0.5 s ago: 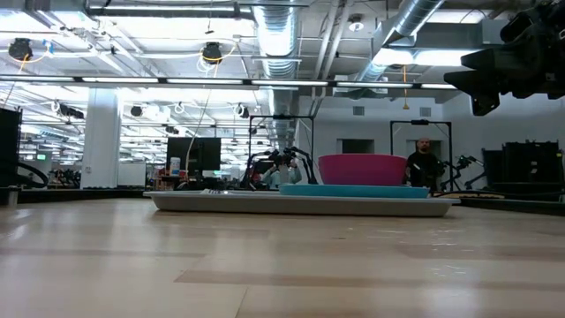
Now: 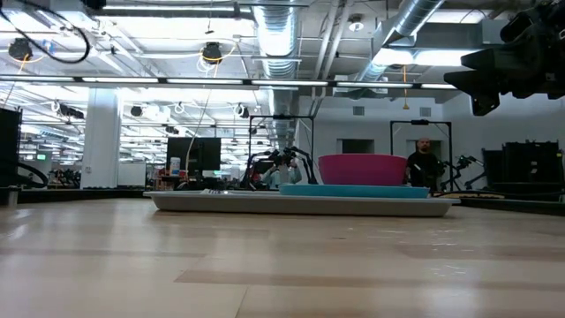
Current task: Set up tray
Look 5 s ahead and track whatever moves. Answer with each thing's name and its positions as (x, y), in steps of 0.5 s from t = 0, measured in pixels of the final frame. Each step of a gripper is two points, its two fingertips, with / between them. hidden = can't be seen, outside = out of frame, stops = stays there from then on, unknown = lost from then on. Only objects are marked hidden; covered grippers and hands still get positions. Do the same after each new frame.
robot's left gripper: outside outside outside (134, 60)/(127, 49) (143, 67)/(137, 57) (145, 75)/(138, 68) stops

